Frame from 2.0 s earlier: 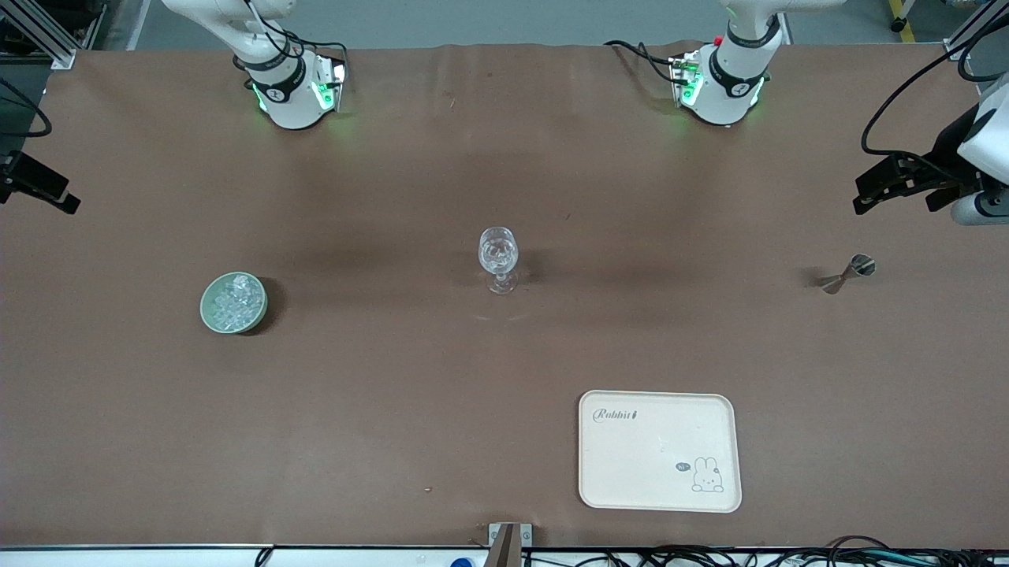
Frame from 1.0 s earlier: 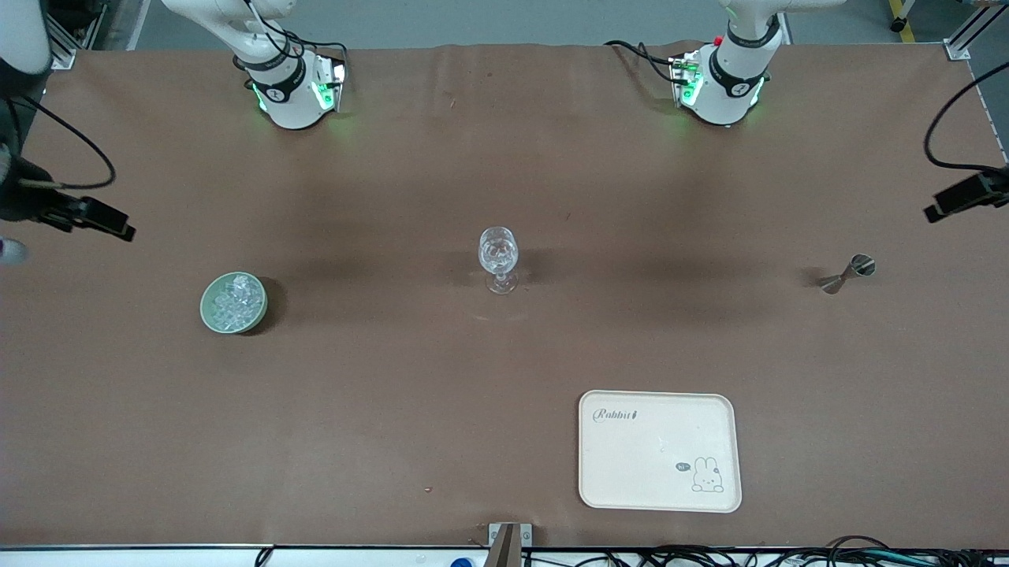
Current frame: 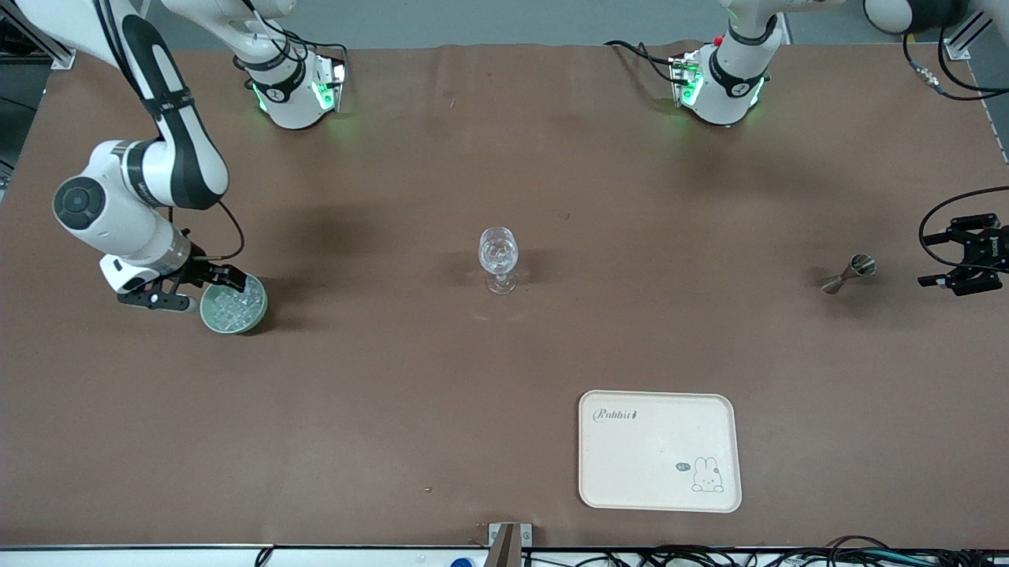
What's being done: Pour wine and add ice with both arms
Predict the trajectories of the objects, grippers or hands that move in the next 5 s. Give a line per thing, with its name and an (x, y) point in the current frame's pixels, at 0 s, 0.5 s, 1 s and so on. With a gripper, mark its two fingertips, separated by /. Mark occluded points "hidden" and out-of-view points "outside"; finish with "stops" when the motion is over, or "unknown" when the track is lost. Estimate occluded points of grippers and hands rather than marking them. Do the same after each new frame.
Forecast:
metal jigger: (848, 274) (848, 274) (848, 274) (848, 274) (848, 274) (848, 274) (848, 274) (850, 275) (834, 272) (794, 265) (751, 257)
clear ice cube: (241, 288) (241, 288) (241, 288) (241, 288) (238, 288) (236, 287) (188, 276) (107, 248) (60, 223) stops
robot's left gripper: (920, 281)/(921, 244) (906, 287)/(900, 247) (894, 288)/(883, 249) (868, 293)/(859, 255) (858, 293)/(850, 256) (847, 287)/(841, 257) (844, 283)/(840, 264) (844, 283)/(842, 274) (847, 283)/(844, 274) (823, 279)/(820, 270) (741, 265)/(740, 255)
robot's right gripper: (200, 282)/(239, 287) (219, 282)/(246, 285) (225, 281)/(248, 283) (230, 281)/(245, 283) (229, 286)/(239, 287) (219, 288)/(229, 289) (182, 286)/(193, 287) (80, 246)/(94, 248) (37, 215)/(52, 217) (35, 218)/(50, 220) (44, 217)/(58, 219)

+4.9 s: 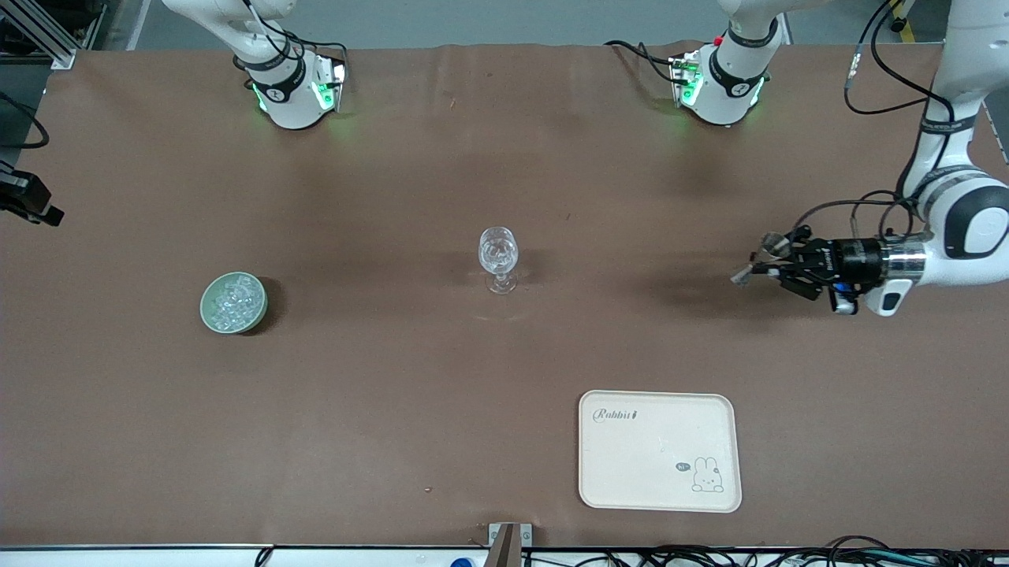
metal jigger: (760, 258) (688, 252) (616, 245) (544, 238) (534, 236) (528, 245) stops
robot's left gripper: (752, 268)/(751, 258) (658, 257)/(659, 247) (579, 250)/(581, 241) (542, 249)/(544, 239) (538, 252)/(541, 242) (535, 263)/(537, 253) (526, 258)/(529, 249) (526, 258)/(529, 249) (526, 256)/(531, 247) stops

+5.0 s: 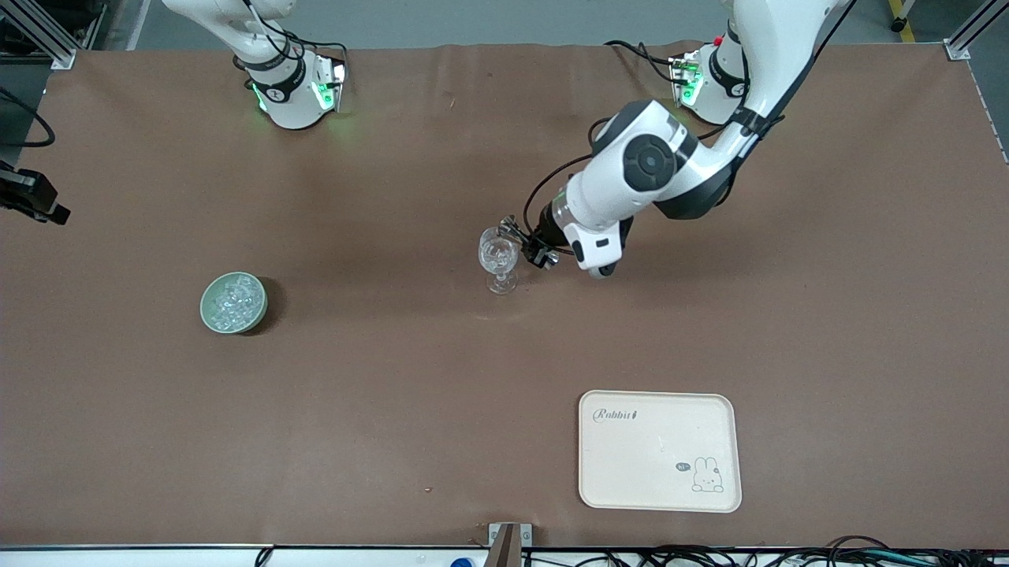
metal jigger: (530, 243) (561, 254) (640, 304) (689, 366) (701, 417) (699, 436) (686, 436) stops
clear ice cube: (66, 217) (94, 217) (266, 207) (416, 206) (489, 225) (508, 235) (508, 235) (508, 238) (508, 240) (507, 242) (498, 255)
robot's left gripper: (526, 250)/(530, 241) (565, 268)/(568, 258) (651, 313)/(651, 302) (688, 377)/(685, 366) (698, 430)/(693, 418) (697, 445)/(691, 435) (683, 446)/(678, 436) (693, 454)/(675, 425) (715, 449)/(688, 406) (728, 424)/(707, 378) (759, 407)/(755, 359)
robot's right gripper: (50, 216)/(65, 218) (76, 215)/(89, 217) (249, 198)/(262, 203) (414, 198)/(425, 202) (475, 231)/(485, 236) (490, 229)/(500, 233) (497, 228)/(506, 233) (497, 230)/(507, 234) (496, 232)/(507, 237) (491, 230)/(511, 239) (474, 237)/(508, 253)

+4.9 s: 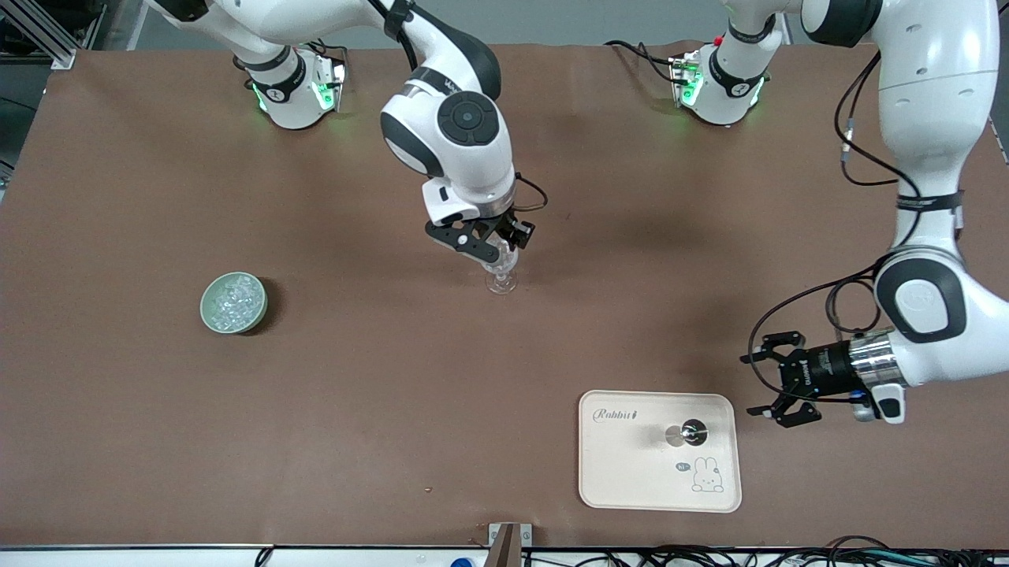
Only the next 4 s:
robot's left gripper: (748, 411)/(740, 363) (804, 407)/(798, 357) (846, 344)/(878, 317) (855, 260)/(915, 256) (831, 235)/(894, 235) (834, 256)/(898, 253) (812, 230)/(872, 228) (816, 229)/(877, 232) unknown
robot's right gripper: (485, 234)/(511, 246) (363, 233)/(411, 260) (156, 253)/(213, 279) (17, 212)/(85, 227) outside/(61, 218) stops

